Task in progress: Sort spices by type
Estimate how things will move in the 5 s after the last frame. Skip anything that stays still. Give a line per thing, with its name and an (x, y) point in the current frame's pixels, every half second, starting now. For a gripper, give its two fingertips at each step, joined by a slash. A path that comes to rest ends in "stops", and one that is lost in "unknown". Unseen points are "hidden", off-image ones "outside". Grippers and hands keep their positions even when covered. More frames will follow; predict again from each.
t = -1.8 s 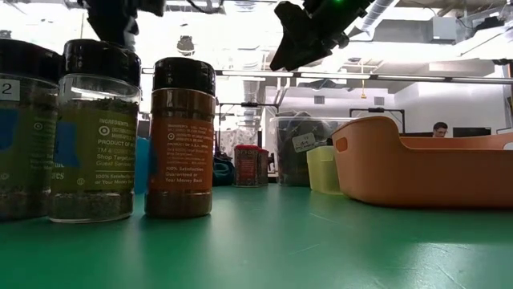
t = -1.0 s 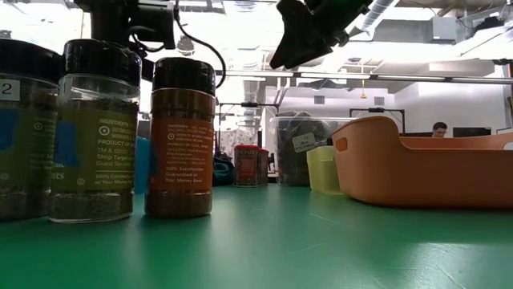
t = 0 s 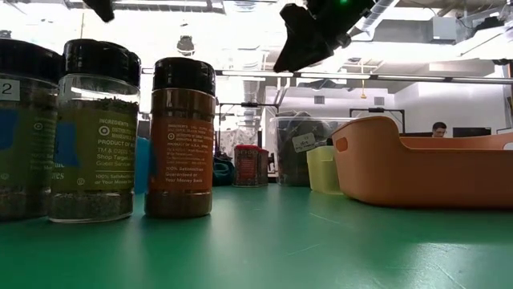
green-label herb jar with white sticker: (21, 130) (21, 130) (21, 130) (23, 102) (28, 56) (29, 47) (24, 92) (19, 137) (18, 146) stops
robot's left gripper: (112, 26)/outside (50, 56)/outside (81, 96)/outside (59, 137)/outside (27, 105)/outside (41, 54)/(22, 46) (37, 117)/(20, 116) (40, 120)/(17, 115) (88, 78)/(54, 43) (103, 67)/(53, 37) (136, 73)/(102, 41)
robot's right gripper: (275, 72)/(289, 71) (274, 72)/(289, 72) (274, 72)/(288, 71) (274, 72)/(288, 71) (274, 72)/(288, 71) (272, 71)/(287, 71) (271, 69)/(285, 69) (271, 69)/(285, 69) (274, 73)/(288, 72) (291, 89)/(303, 85) (291, 87)/(304, 83)

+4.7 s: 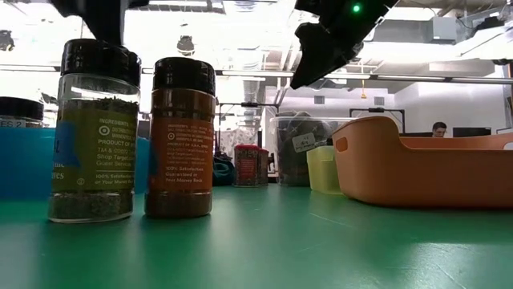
green-label herb jar with white sticker: (18, 146) (18, 146) (18, 146) (18, 146) (18, 146) (14, 146) (9, 146) stops
green-label herb jar: (96, 131) (101, 134) (95, 135) (82, 128) (79, 41) (67, 77) (53, 138) (50, 147) stops
robot's left gripper: (113, 66)/(71, 37) (133, 97)/(96, 76) (124, 116)/(80, 102) (96, 150)/(56, 146) (70, 41)/(38, 12) (68, 92)/(58, 90) (55, 135)/(39, 133) (82, 104)/(66, 100) (139, 53)/(114, 19) (178, 46)/(142, 4) (206, 86)/(167, 49)
robot's right gripper: (291, 87)/(304, 83) (291, 87)/(304, 83) (290, 86)/(303, 82) (290, 86)/(303, 82) (290, 86)/(303, 82) (284, 81)/(297, 78) (284, 81)/(297, 78) (284, 81)/(297, 78) (296, 91)/(307, 85) (339, 63)/(352, 60) (333, 56)/(346, 56)

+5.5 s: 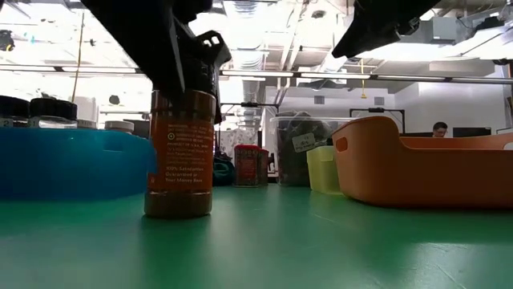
orange-label spice jar: (181, 138) (181, 137) (166, 24) (110, 79) (97, 136) (99, 149) stops
robot's left gripper: (211, 130)/(171, 113) (199, 140)/(177, 133) (183, 34)/(168, 13) (125, 73)/(115, 70) (111, 138)/(99, 139) (130, 117)/(112, 114) (197, 98)/(193, 96) (233, 128)/(244, 128) (241, 119)/(259, 117) (231, 141)/(253, 139) (241, 142)/(263, 138)
robot's right gripper: (332, 55)/(345, 54) (332, 55)/(345, 55) (332, 55)/(344, 55) (329, 53)/(342, 54) (328, 54)/(342, 54) (328, 55)/(341, 55) (327, 53)/(340, 54) (328, 54)/(340, 54) (328, 50)/(340, 51) (324, 46)/(337, 47) (325, 45)/(337, 47)

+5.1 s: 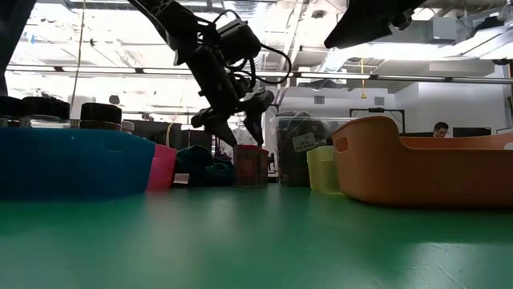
red-lidded smoked paprika tin: (248, 166) (245, 165) (236, 165) (225, 165) (225, 165) (225, 165) (223, 165) (231, 152) (276, 90) (320, 28) (330, 30)
robot's left gripper: (238, 144)/(260, 141) (235, 152)/(257, 150) (228, 147)/(248, 147) (225, 130)/(237, 131) (216, 132)/(235, 129) (221, 136)/(240, 132) (218, 158)/(235, 158) (219, 157)/(229, 156) (230, 110)/(227, 99) (299, 36)/(294, 14) (341, 39)/(343, 18)
robot's right gripper: (324, 45)/(337, 47) (324, 45)/(337, 47) (324, 45)/(337, 46) (325, 42)/(337, 44) (326, 41)/(338, 44) (326, 41)/(338, 44) (327, 43)/(339, 45) (330, 42)/(340, 44) (351, 33)/(355, 38) (385, 60)/(388, 60) (410, 39)/(414, 44)

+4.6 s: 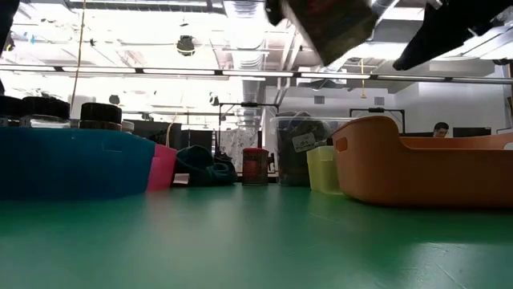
red-lidded smoked paprika tin: (329, 16) (330, 34) (330, 51) (320, 48) (308, 40) (299, 39) (299, 40) (335, 42) (371, 75) (381, 109) (389, 129)
robot's left gripper: (323, 20)/outside (340, 48)/(342, 27) (339, 46)/(330, 36) (323, 25)/(312, 12) (312, 32)/(301, 19) (305, 37)/(293, 25) (306, 38)/(293, 23) (297, 14)/(284, 8) outside outside outside
robot's right gripper: (393, 66)/(398, 65) (409, 39)/(413, 44) outside/(388, 4) (361, 8)/(362, 21) (327, 15)/(335, 29) (303, 34)/(313, 45) (302, 35)/(309, 44) (325, 32)/(329, 42) (387, 56)/(395, 69) (372, 108)/(387, 116) (381, 123)/(395, 126)

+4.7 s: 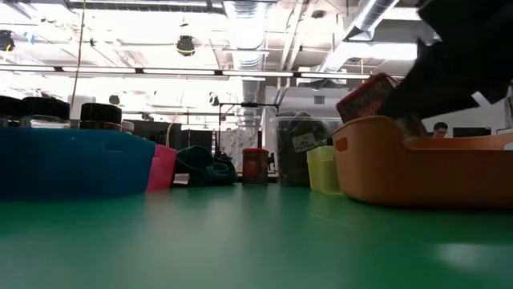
red-lidded smoked paprika tin: (382, 118) (394, 136) (410, 143) (409, 130) (408, 102) (405, 77) (407, 78) (409, 82) (398, 54) (391, 31) (397, 29)
robot's left gripper: outside outside outside outside (339, 42)/(330, 33) (349, 55)/(342, 44) (360, 66)/(354, 54) (358, 82)/(351, 71) (368, 66)/(360, 49) (377, 45)/(374, 26) (377, 38)/(374, 28)
robot's right gripper: (377, 113)/(390, 117) (384, 134)/(398, 136) (391, 141)/(404, 141) (399, 123)/(409, 123) (404, 95)/(410, 94) (401, 66)/(408, 73) (404, 67)/(410, 73) (406, 71)/(412, 77) (402, 20)/(408, 32) (391, 13)/(399, 24) (394, 10)/(402, 23)

